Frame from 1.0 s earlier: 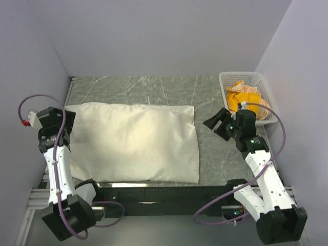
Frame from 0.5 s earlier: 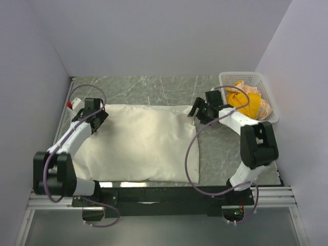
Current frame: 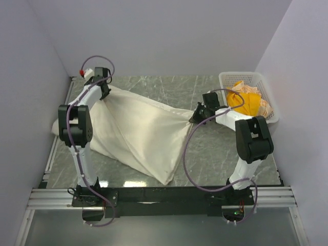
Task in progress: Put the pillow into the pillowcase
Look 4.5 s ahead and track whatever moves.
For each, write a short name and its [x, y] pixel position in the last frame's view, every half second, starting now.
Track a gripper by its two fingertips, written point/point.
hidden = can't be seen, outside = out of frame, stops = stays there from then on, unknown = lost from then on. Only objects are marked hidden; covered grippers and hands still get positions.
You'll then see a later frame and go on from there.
cream pillow: [133, 129] [136, 126] [137, 125] [137, 125] [137, 125] [137, 125] [139, 127] [142, 130] [144, 133] [144, 133]
robot's left gripper: [103, 96]/[103, 96] [113, 93]/[124, 86] [124, 124]/[137, 116] [117, 120]/[130, 110] [112, 117]/[124, 107] [107, 114]/[119, 104] [111, 107]/[121, 97] [111, 99]/[123, 89] [113, 108]/[127, 100] [108, 130]/[124, 124]
robot's right gripper: [190, 121]/[190, 121] [204, 121]/[207, 124] [186, 125]/[195, 130] [165, 182]/[174, 180] [157, 183]/[166, 180] [158, 180]/[158, 180] [172, 196]/[172, 196] [169, 190]/[184, 187] [174, 148]/[189, 148] [183, 136]/[197, 139]

